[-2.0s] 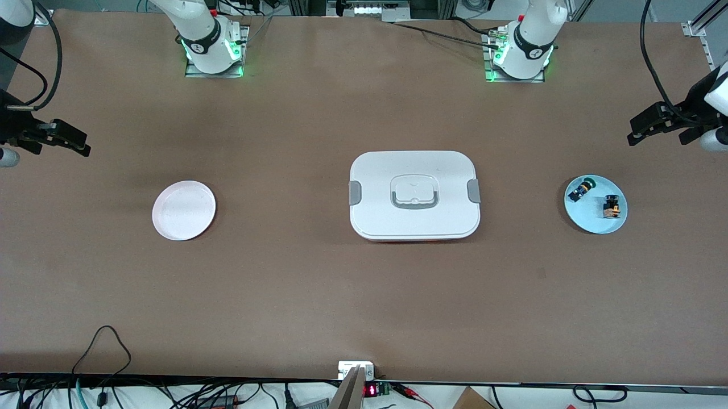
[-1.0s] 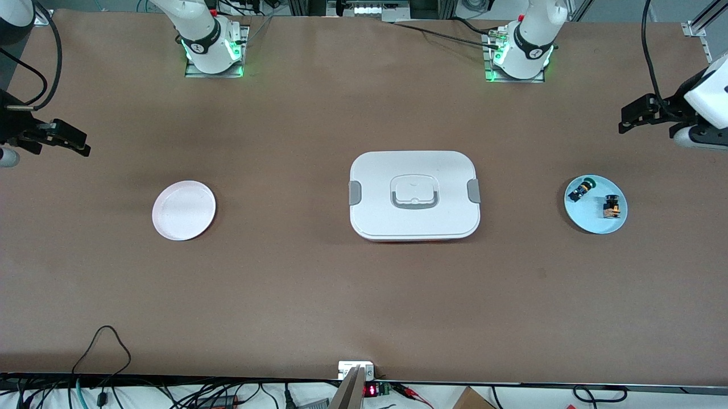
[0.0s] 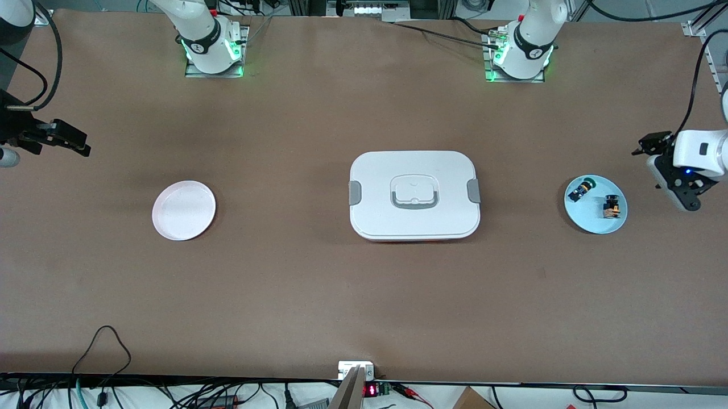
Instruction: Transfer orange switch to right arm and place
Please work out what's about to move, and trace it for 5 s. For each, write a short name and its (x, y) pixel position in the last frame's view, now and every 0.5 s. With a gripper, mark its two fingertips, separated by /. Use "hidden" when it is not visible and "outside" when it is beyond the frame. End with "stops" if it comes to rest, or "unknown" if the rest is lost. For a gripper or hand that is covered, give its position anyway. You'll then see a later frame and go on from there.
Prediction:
orange and black switch: (611, 206) (611, 206) (611, 206) (611, 206) (611, 206) (611, 206) (611, 206) (611, 206) (608, 207) (579, 208) (529, 206)
robot's left gripper: (636, 154)/(657, 185) (638, 175)/(647, 208) (620, 185)/(619, 214) (619, 187)/(619, 215) (612, 190)/(613, 218) (612, 192)/(612, 220) (610, 194)/(611, 222) (610, 197)/(611, 221) (612, 201)/(613, 222) (585, 204)/(585, 227) (526, 194)/(526, 220)
robot's right gripper: (42, 151)/(87, 153) (62, 155)/(107, 154) (64, 156)/(108, 156) (68, 157)/(112, 157) (71, 155)/(114, 155) (73, 156)/(116, 155) (76, 156)/(120, 154) (78, 156)/(121, 154) (109, 156)/(148, 152) (159, 156)/(187, 148) (214, 149)/(226, 138)

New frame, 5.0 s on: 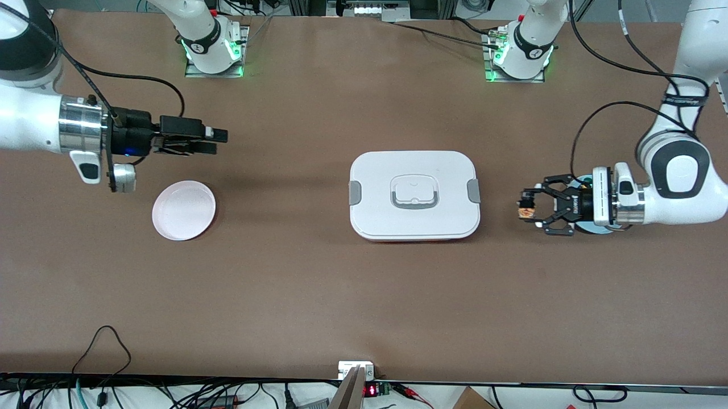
orange and black switch: (527, 206) (456, 183) (371, 171) (342, 169) (340, 175) stops
robot's left gripper: (523, 193)/(523, 219) (453, 165)/(450, 198) (366, 151)/(365, 188) (337, 151)/(338, 189) (335, 158)/(337, 196) (335, 161)/(336, 198) (334, 161)/(335, 197) (334, 161)/(335, 197) (334, 161)/(335, 197) (334, 161)/(335, 198) (338, 156)/(340, 205)
robot's right gripper: (217, 149)/(228, 138) (267, 160)/(262, 147) (298, 159)/(293, 145) (324, 161)/(320, 151) (332, 169)/(326, 163) (338, 177)/(332, 174) (337, 180)/(331, 178) (340, 182)/(335, 180) (343, 181)/(341, 180) stops

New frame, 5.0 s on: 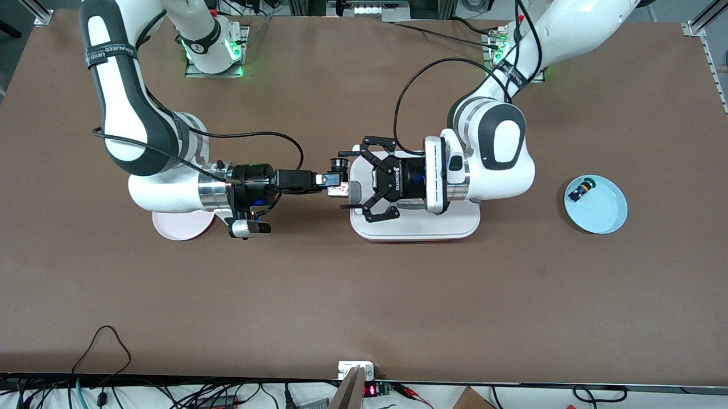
orange and black switch: (339, 180) (312, 182) (285, 185) (258, 188) (218, 197) (179, 207) (171, 209) (178, 206) (184, 203) stops
robot's left gripper: (338, 157)/(340, 205) (376, 181)/(381, 231) (484, 185)/(482, 236) (595, 167)/(592, 213) (637, 161)/(644, 202) (637, 134)/(664, 171) (562, 120)/(604, 144) (586, 129)/(634, 145) (623, 131)/(675, 147) (624, 130)/(677, 141) (622, 138)/(673, 139)
robot's right gripper: (344, 182)/(342, 179) (339, 187)/(338, 185) (300, 194)/(301, 189) (258, 193)/(263, 185) (209, 195)/(215, 185) (171, 211)/(177, 200) (160, 218)/(164, 206) (173, 211)/(177, 201) (181, 208)/(184, 198) (180, 211)/(185, 196) (164, 222)/(178, 195)

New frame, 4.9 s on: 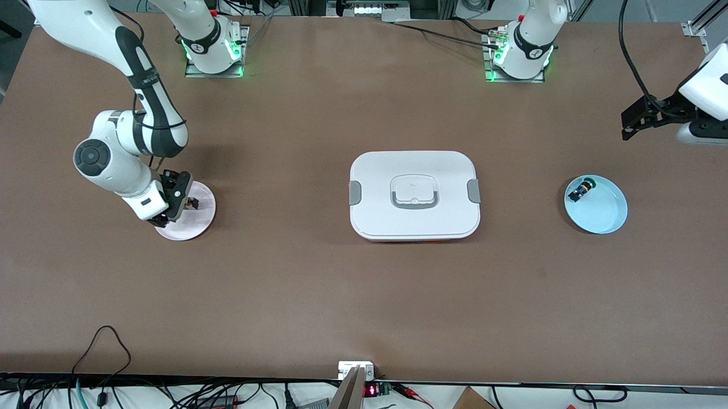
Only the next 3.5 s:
robot's right gripper: (171, 220)/(181, 193) (142, 210)/(168, 187) (127, 170)/(161, 162) (66, 166)/(112, 163) (39, 170)/(83, 175) (49, 163)/(92, 167) (43, 152)/(87, 155) (40, 155)/(85, 159)

